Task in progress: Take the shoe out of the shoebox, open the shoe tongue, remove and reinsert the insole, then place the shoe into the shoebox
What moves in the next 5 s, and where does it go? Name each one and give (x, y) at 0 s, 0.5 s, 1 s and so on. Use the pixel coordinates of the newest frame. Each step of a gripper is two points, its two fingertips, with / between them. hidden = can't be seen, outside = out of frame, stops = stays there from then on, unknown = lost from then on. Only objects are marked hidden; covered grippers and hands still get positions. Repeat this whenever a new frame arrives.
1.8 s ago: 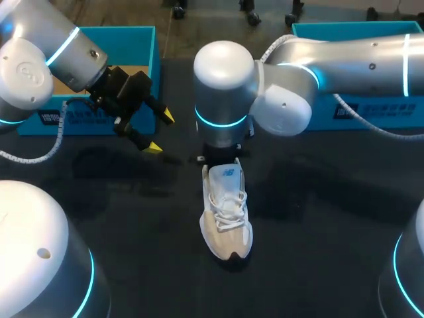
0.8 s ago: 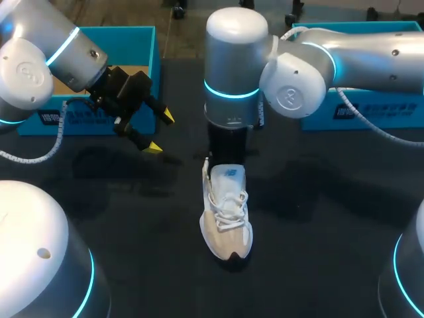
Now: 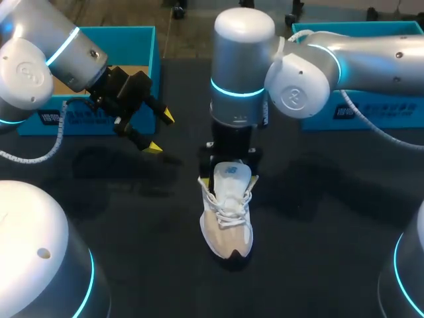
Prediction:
robot's right gripper: (209, 185)/(244, 183) (213, 181)/(249, 180) (217, 175)/(255, 173) (212, 176)/(251, 173) (226, 186)/(240, 185) (225, 186)/(235, 185) (226, 181)/(235, 180) (221, 177)/(232, 176) (225, 177)/(232, 176) (225, 172)/(235, 170) (222, 171)/(234, 169)

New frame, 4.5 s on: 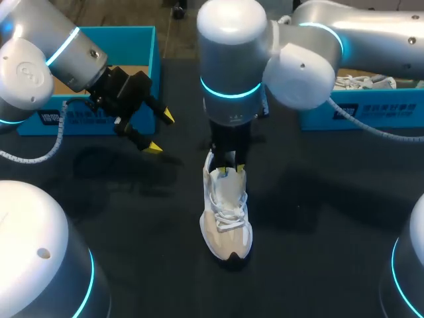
white and beige sneaker: (227, 203) (227, 203) (227, 203) (227, 203) (227, 203) (227, 203) (229, 201) (236, 192) (248, 174) (259, 151) (260, 143)
robot's right gripper: (225, 172)/(235, 170) (222, 171)/(234, 169) (224, 159)/(249, 139) (222, 156)/(236, 128) (222, 161)/(229, 134) (226, 162)/(229, 146) (226, 159)/(227, 154) (222, 149)/(223, 145) (239, 130)/(241, 126) (249, 101)/(251, 97) (253, 84)/(256, 79)

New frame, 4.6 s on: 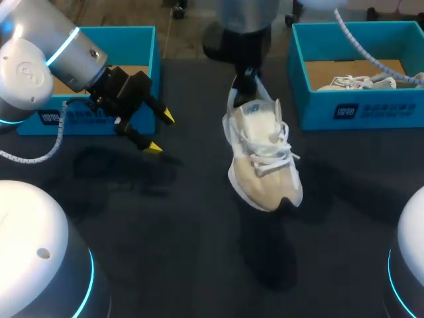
white and beige sneaker: (261, 146) (259, 143) (258, 139) (283, 129) (324, 112) (352, 93) (376, 73) (390, 57) (396, 48) (407, 43) (409, 42)
robot's right gripper: (252, 97)/(254, 92) (253, 84)/(256, 80) (254, 84)/(256, 80) (274, 78)/(276, 74) (312, 68)/(314, 64) (332, 52)/(333, 48) (354, 37)/(354, 34) (372, 20)/(373, 16) (385, 12)/(386, 9) (395, 10)/(397, 7) (397, 10)/(399, 7)

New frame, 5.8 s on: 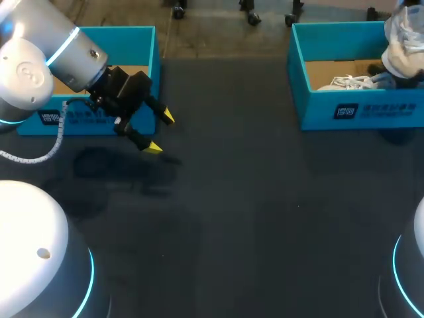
white and beige sneaker: (411, 37) (398, 30) (384, 26) (374, 23) (374, 23) (368, 25) (365, 35) (362, 44) (361, 51) (359, 58) (356, 63)
robot's right gripper: (414, 7)/(417, 4) (419, 3)/(423, 1) outside outside outside (422, 21)/outside (415, 33)/(419, 34) (416, 41)/(421, 42) (413, 50)/(417, 50) (408, 57)/(411, 58) (403, 65)/(407, 66)

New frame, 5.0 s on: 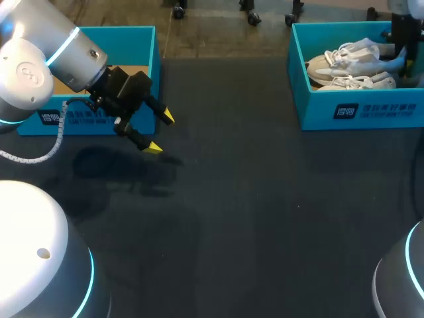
robot's left gripper: (170, 125)/(160, 150) (170, 125)/(160, 150) (170, 125)/(160, 150) (170, 125)/(160, 150) (170, 119)/(162, 144) (159, 101)/(168, 120) (131, 94)/(153, 104) (108, 102)/(139, 100) (94, 107)/(128, 98) (80, 106)/(116, 98) (75, 100)/(111, 92)
robot's right gripper: (403, 65)/(407, 66) (397, 63)/(410, 66) (391, 53)/(413, 57) (383, 44)/(412, 50) (370, 43)/(402, 49) (368, 45)/(400, 51) (367, 46)/(399, 52) (356, 57)/(389, 62) (348, 63)/(383, 66) (341, 72)/(377, 74) (340, 95)/(378, 97)

